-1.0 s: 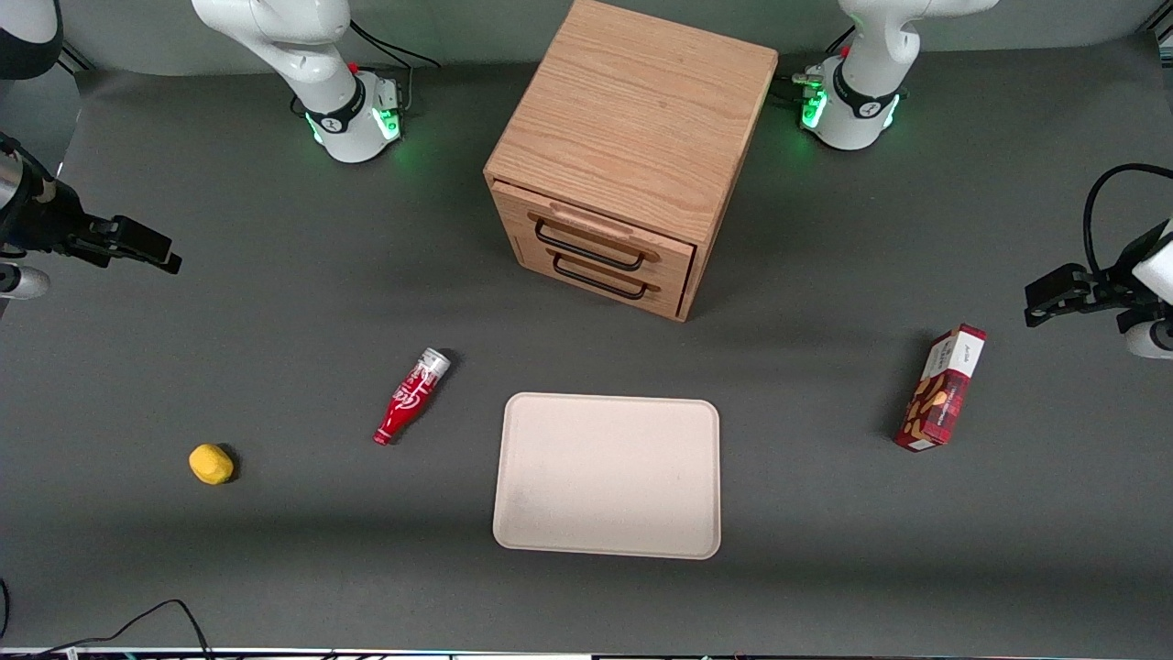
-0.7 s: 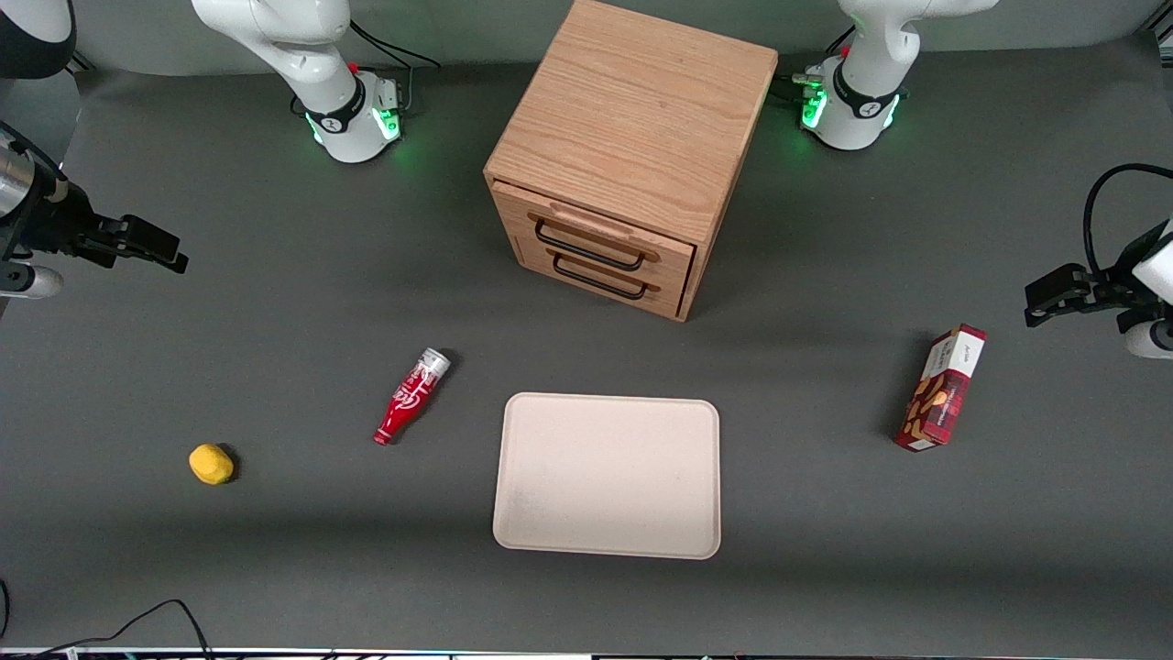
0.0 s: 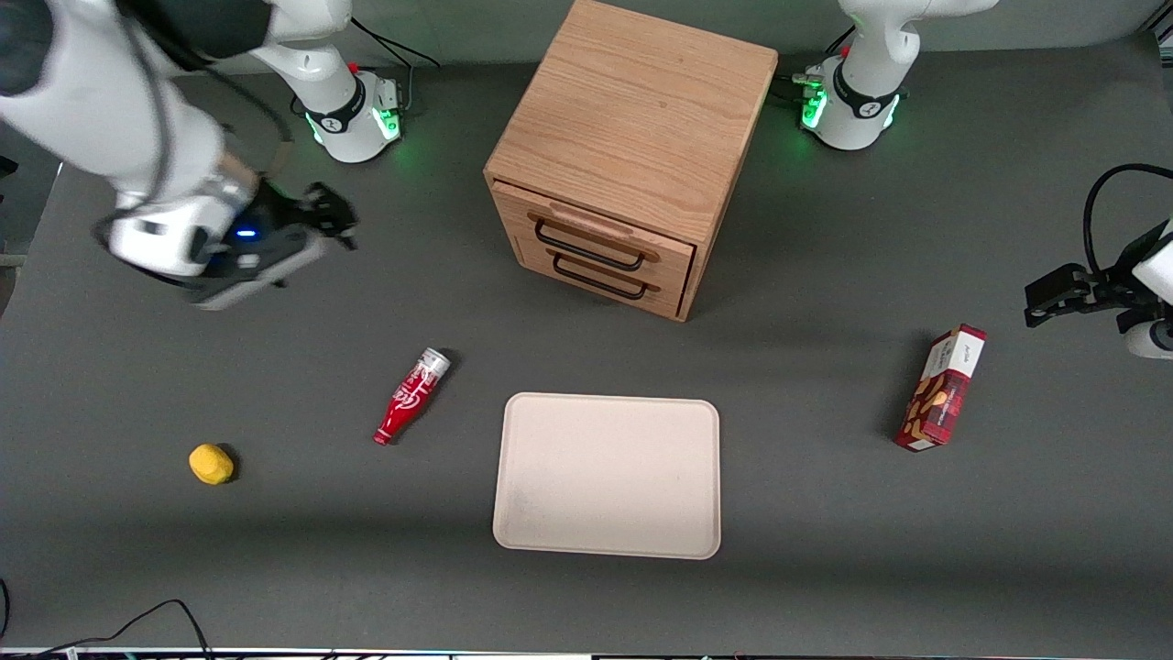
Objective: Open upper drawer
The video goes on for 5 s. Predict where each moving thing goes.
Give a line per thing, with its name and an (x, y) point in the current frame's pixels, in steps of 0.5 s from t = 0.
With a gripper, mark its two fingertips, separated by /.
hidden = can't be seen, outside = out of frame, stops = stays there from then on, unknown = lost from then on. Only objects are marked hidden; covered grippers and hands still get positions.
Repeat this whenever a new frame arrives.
upper wooden drawer with black handle: (614, 180) (614, 180) (614, 180) (614, 180) (611, 186) (610, 187) (602, 208) (591, 233) (581, 257) (576, 272) (573, 282)
gripper: (282, 280)/(347, 247) (476, 293)/(511, 237) (548, 294)/(571, 239) (567, 307)/(586, 252) (570, 314)/(588, 260) (579, 307)/(595, 253) (569, 321)/(584, 267) (540, 359)/(554, 303) (518, 390)/(535, 333) (516, 412)/(534, 355) (509, 425)/(528, 368)

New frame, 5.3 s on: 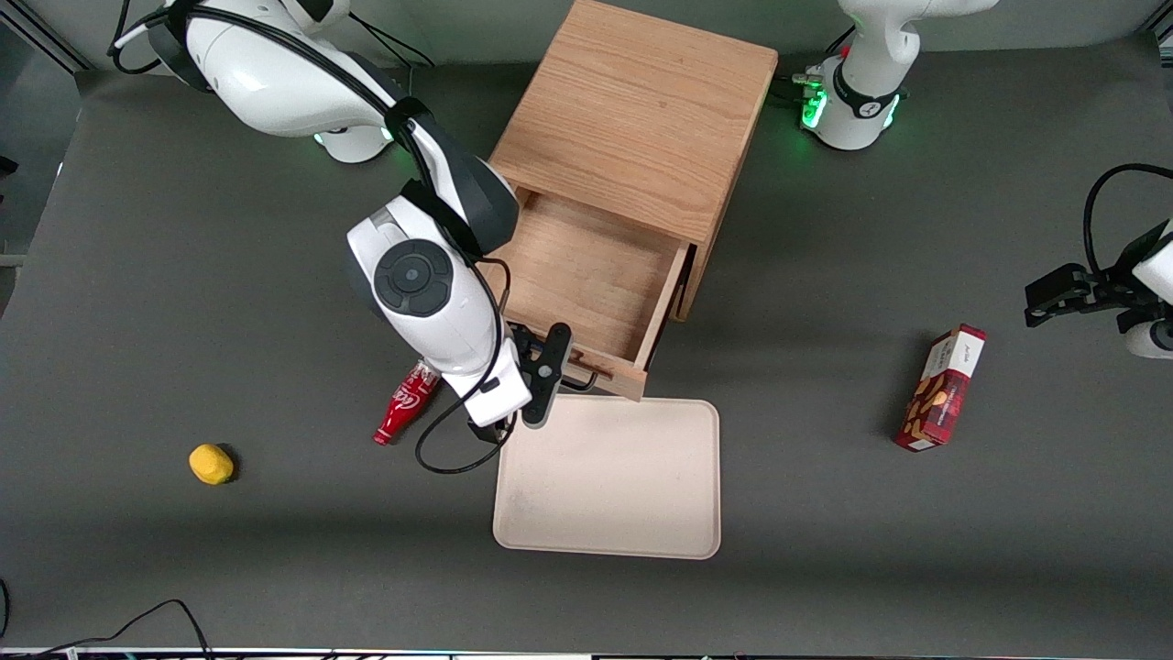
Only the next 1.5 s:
gripper: (508, 427)/(528, 370) (504, 428)/(528, 368) (338, 419)/(385, 357) (126, 312)/(201, 294)

